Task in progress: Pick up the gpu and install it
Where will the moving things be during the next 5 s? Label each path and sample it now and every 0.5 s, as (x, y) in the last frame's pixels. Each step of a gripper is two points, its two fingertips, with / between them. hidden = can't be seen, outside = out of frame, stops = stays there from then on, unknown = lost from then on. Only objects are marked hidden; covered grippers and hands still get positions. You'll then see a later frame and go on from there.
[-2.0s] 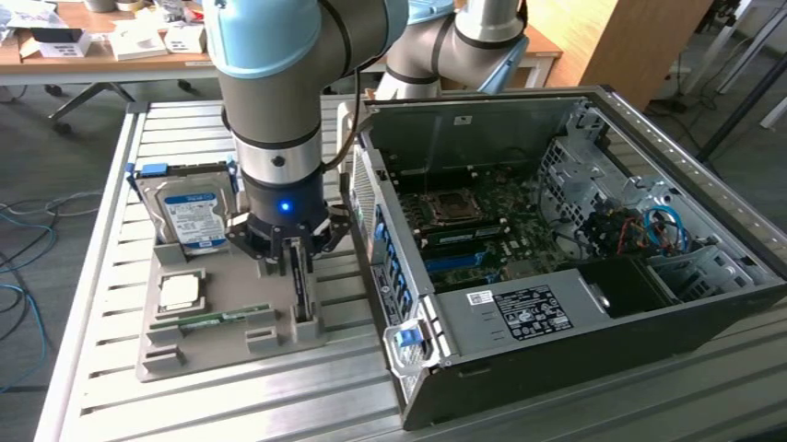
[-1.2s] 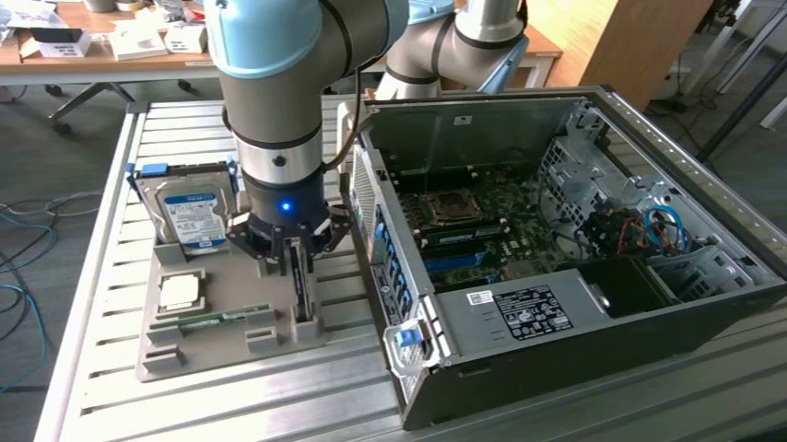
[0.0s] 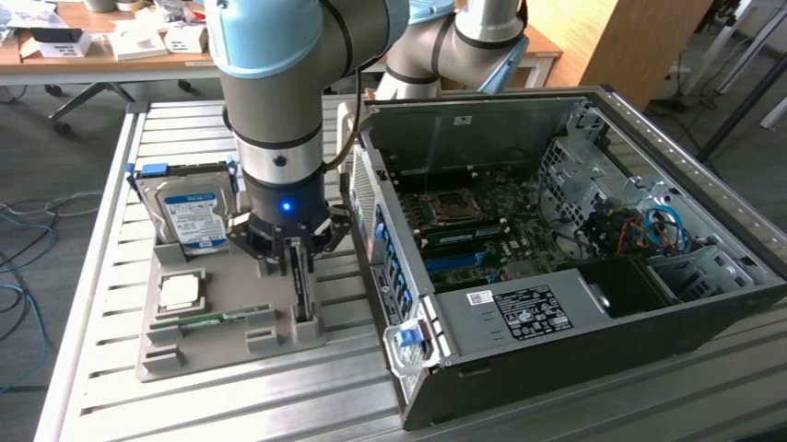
black graphics card: (299, 271) (298, 271) (298, 271) (298, 271) (298, 271) (298, 271) (298, 271) (297, 267) (297, 259) (295, 249) (294, 237)
gripper: (309, 267)/(285, 269) (306, 267)/(288, 269) (304, 267)/(290, 269) (304, 267)/(290, 269) (303, 268)/(290, 269) (303, 267)/(290, 269) (303, 267)/(290, 269) (303, 263)/(290, 265) (302, 256)/(289, 258) (301, 245)/(287, 247) (300, 233)/(285, 235)

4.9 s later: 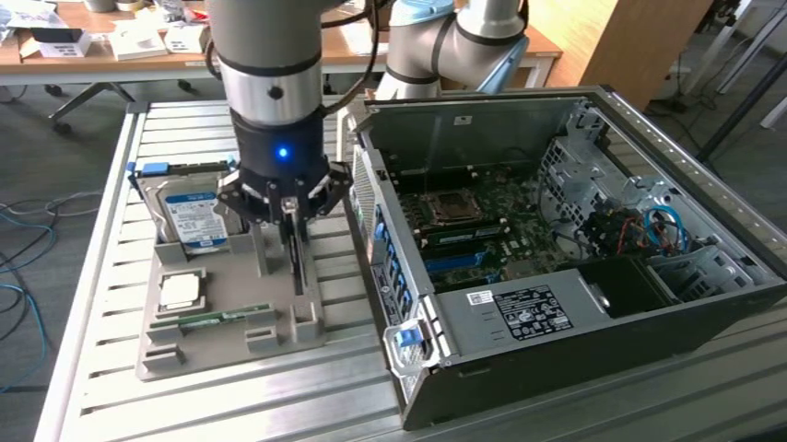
black graphics card: (294, 239) (293, 226) (292, 212) (290, 196) (288, 180) (287, 166) (286, 153) (285, 144) (284, 138) (289, 137) (299, 136)
gripper: (300, 236)/(286, 237) (299, 223)/(284, 225) (298, 209)/(282, 210) (297, 194)/(281, 195) (295, 178)/(279, 180) (294, 164)/(277, 166) (293, 151)/(275, 153) (292, 143)/(274, 144) (292, 138)/(273, 139) (293, 138)/(274, 139) (305, 137)/(286, 138)

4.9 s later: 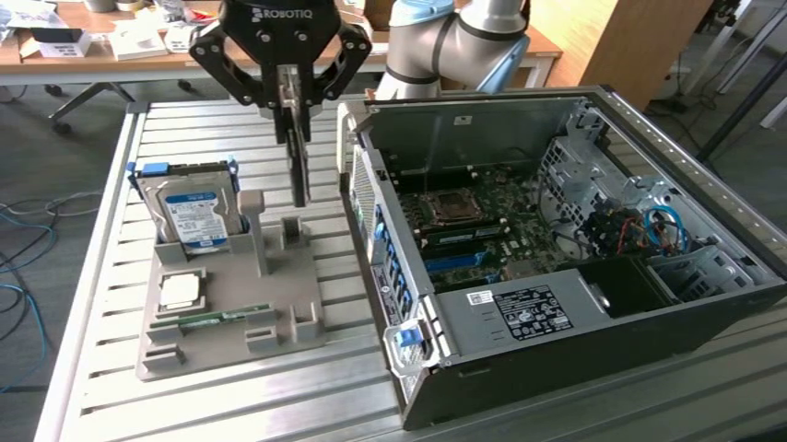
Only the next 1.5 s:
black graphics card: (294, 136) (317, 135) (340, 134) (359, 133)
gripper: (301, 137)/(283, 138) (321, 135)/(303, 137) (344, 133)/(326, 135) (367, 131)/(349, 133)

